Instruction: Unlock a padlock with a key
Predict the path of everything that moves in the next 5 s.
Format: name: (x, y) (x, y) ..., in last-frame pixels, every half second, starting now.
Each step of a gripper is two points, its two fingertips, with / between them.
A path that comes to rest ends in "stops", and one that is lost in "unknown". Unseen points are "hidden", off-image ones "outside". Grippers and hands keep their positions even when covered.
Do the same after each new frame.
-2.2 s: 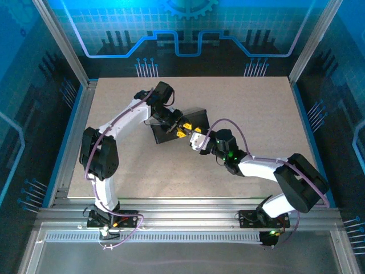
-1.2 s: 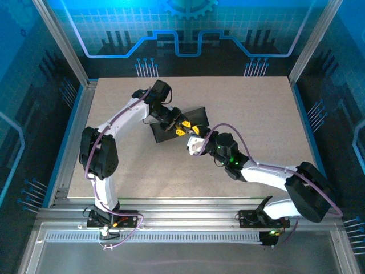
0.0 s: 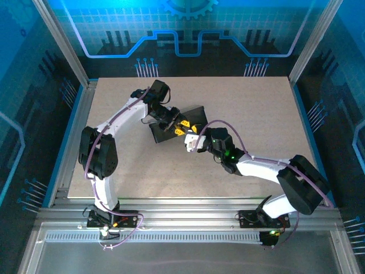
small metal padlock: (188, 130) (187, 130) (187, 129) (188, 129) (190, 132) (190, 143) (189, 143) (187, 142) stops
small keys on a ring: hidden hidden hidden hidden (194, 139) (193, 149) (193, 150) (192, 152) (187, 154) stops
robot's left gripper: (185, 130)/(188, 126) (184, 130)/(188, 126) (185, 129)/(188, 125) (185, 129)/(189, 124) (187, 127)/(187, 127) (183, 128)/(183, 127) (161, 124)/(166, 122) (158, 128)/(163, 126) (158, 128)/(163, 126) stops
robot's right gripper: (192, 130)/(193, 125) (189, 131)/(190, 127) (190, 130)/(190, 128) (190, 128)/(190, 128) (200, 125)/(200, 125) (203, 132)/(206, 129) (194, 145)/(198, 141) (187, 144)/(190, 141) (187, 148)/(189, 146) (186, 147)/(187, 146) (187, 145)/(188, 145)

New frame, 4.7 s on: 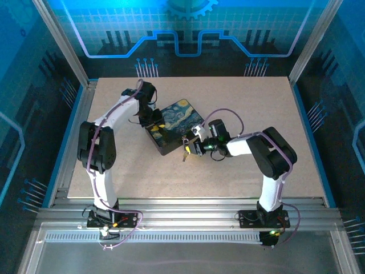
Starry Night tin box: (175, 127) (175, 127) (179, 127) (186, 125) (190, 123) (190, 123) (190, 123) (191, 122) (193, 122) (192, 120) (191, 118)
small metal padlock: (186, 143) (186, 142) hidden hidden (209, 132) (210, 132) (211, 132) (213, 130) (215, 128) (214, 124) (214, 117)
small keys on a ring: (186, 155) (186, 154) hidden hidden (206, 143) (207, 143) (208, 143) (210, 142) (213, 139) (212, 135) (213, 125)
robot's left gripper: (157, 127)/(161, 125) (155, 127)/(159, 125) (150, 120)/(157, 118) (161, 122)/(169, 121) (164, 123)/(171, 123) (163, 123)/(170, 123) (163, 123)/(170, 123) (165, 126)/(171, 125) (167, 127)/(173, 126) stops
robot's right gripper: (187, 146)/(188, 145) (189, 144)/(190, 143) (201, 141)/(201, 141) (209, 136)/(210, 136) (211, 133)/(216, 133) (209, 134)/(214, 134) (212, 137)/(213, 137) (214, 135)/(215, 135) (216, 133)/(216, 133) (215, 127)/(216, 128) (213, 120)/(214, 120)

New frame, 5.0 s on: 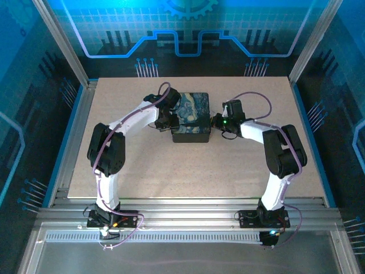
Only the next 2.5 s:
small metal padlock: (214, 116) (217, 110) hidden (239, 130) stops
small keys on a ring: (213, 124) (215, 118) (226, 127) (231, 133) stops
robot's left gripper: (168, 127)/(174, 127) (168, 127)/(174, 127) (163, 124)/(170, 123) (141, 121)/(160, 118) (116, 125)/(136, 125) (119, 127)/(138, 128)
robot's right gripper: (213, 120)/(214, 120) (217, 114)/(217, 114) (226, 117)/(227, 118) (238, 120)/(255, 126) (241, 130)/(260, 131) (234, 129)/(253, 127)

